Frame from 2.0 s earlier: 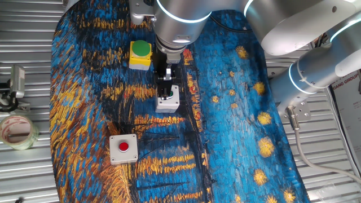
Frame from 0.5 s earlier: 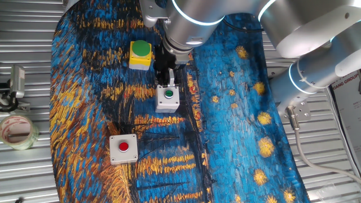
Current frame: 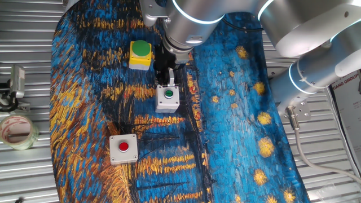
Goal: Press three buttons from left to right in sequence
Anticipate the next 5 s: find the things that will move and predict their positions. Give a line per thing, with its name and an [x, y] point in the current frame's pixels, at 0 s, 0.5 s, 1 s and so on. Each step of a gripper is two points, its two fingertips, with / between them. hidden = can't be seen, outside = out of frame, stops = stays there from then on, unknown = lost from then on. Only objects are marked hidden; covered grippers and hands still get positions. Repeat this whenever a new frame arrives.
gripper: [158, 81]/[158, 81] [158, 81]/[158, 81] [159, 84]/[158, 78] [161, 84]/[160, 78] [169, 86]/[168, 80] [171, 85]/[170, 79] [169, 86]/[168, 80] [168, 88]/[167, 82] [169, 88]/[168, 82] [167, 86]/[166, 82] [163, 81]/[163, 81]

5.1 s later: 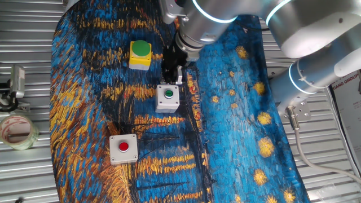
gripper: [163, 80]/[163, 80] [159, 75]/[159, 75] [156, 66]/[156, 66] [153, 57]/[153, 57] [153, 57]/[153, 57] [157, 56]/[157, 56] stops

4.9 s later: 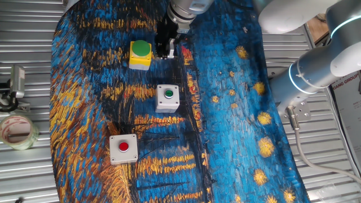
gripper: [157, 57]/[157, 57] [157, 57]/[157, 57] [157, 57]/[157, 57] [155, 54]/[155, 54] [151, 47]/[151, 47] [146, 43]/[146, 43] [144, 42]/[144, 42] [142, 43]/[142, 43] stops

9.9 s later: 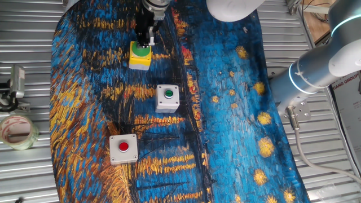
gripper: [139, 47]/[139, 47] [139, 47]/[139, 47] [140, 47]/[140, 47] [140, 47]/[140, 47] [142, 45]/[142, 45] [143, 44]/[143, 44] [143, 44]/[143, 44] [143, 44]/[143, 44] [144, 47]/[143, 42] [147, 52]/[141, 35] [149, 54]/[140, 30]

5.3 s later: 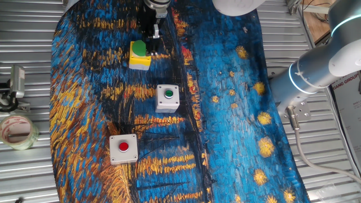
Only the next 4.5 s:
gripper: [148, 53]/[141, 33] [150, 55]/[143, 35] [151, 61]/[146, 40] [150, 67]/[148, 46] [151, 68]/[149, 46] [156, 63]/[154, 47] stops

